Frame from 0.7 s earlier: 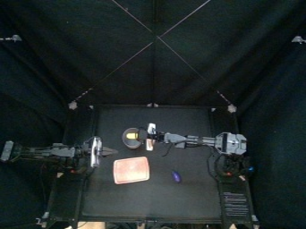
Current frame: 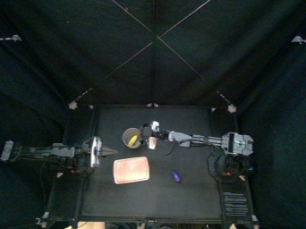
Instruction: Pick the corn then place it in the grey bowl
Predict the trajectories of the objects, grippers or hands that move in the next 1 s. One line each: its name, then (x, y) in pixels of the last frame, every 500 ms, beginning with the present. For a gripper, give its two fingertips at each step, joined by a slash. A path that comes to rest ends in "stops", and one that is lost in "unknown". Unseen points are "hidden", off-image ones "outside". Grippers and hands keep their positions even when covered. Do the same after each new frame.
right gripper: (139, 142)/(140, 129) (161, 142)/(164, 129) (182, 148)/(184, 134)

